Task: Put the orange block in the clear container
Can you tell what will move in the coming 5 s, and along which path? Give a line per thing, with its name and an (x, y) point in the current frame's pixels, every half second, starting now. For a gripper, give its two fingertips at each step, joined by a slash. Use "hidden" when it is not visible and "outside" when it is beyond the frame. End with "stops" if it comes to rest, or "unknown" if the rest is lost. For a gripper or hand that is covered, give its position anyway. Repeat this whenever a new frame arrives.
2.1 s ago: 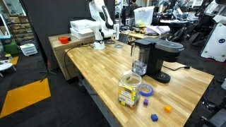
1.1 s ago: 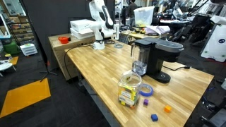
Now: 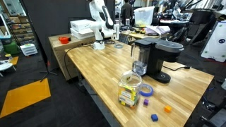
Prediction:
gripper: (186, 44)/(186, 45) (186, 43)/(185, 45) (184, 46)/(184, 48) (178, 52)/(182, 57) (177, 54)/(182, 58) (176, 57)/(183, 63) (178, 71)/(187, 79) (177, 74)/(186, 81) (174, 72)/(183, 80) (171, 78)/(179, 88) (168, 85)/(176, 95)

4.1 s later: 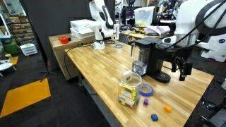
gripper: (173, 72)/(181, 80) (170, 81)/(178, 91) (167, 86)/(174, 96) (166, 88)/(174, 98) (167, 89)/(175, 99) (168, 93)/(173, 103) (165, 95)/(167, 105) (165, 95)/(166, 105) (165, 94)/(164, 103) (169, 98)/(166, 108) (173, 100)/(169, 111)

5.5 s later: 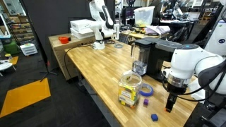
orange block: (168, 109) (168, 109) (168, 109) hidden hidden (166, 107) (163, 104) (161, 94) (159, 90) (157, 89) (153, 86)
gripper: (172, 100)/(168, 111) (172, 103)/(169, 114) (170, 105)/(167, 115) (168, 107)/(166, 117) (167, 108)/(166, 114) (167, 108)/(166, 111) (163, 104)/(163, 107) (161, 93)/(160, 97) (158, 88)/(158, 92) (157, 88)/(157, 92) (152, 84)/(152, 88)

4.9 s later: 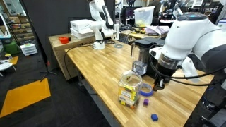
orange block: (155, 87) (141, 76) (134, 75) (133, 78) (133, 80) (133, 84) (133, 88) (132, 91) stops
clear container of colored blocks: (130, 91) (129, 91) (128, 90) (128, 90) (129, 90) (132, 91) (135, 92) (138, 93) stops
purple block: (146, 102) (146, 102) (146, 102) (146, 102) (146, 102) (147, 103) (149, 104) stops
gripper: (154, 86)/(154, 90) (141, 75)/(141, 79) (133, 73)/(134, 77) (133, 77)/(133, 81) (133, 79)/(134, 83) (133, 80)/(134, 84) (134, 77)/(135, 88) (134, 79)/(135, 88) (134, 81)/(134, 84) (138, 82)/(138, 82) (138, 71)/(138, 71)

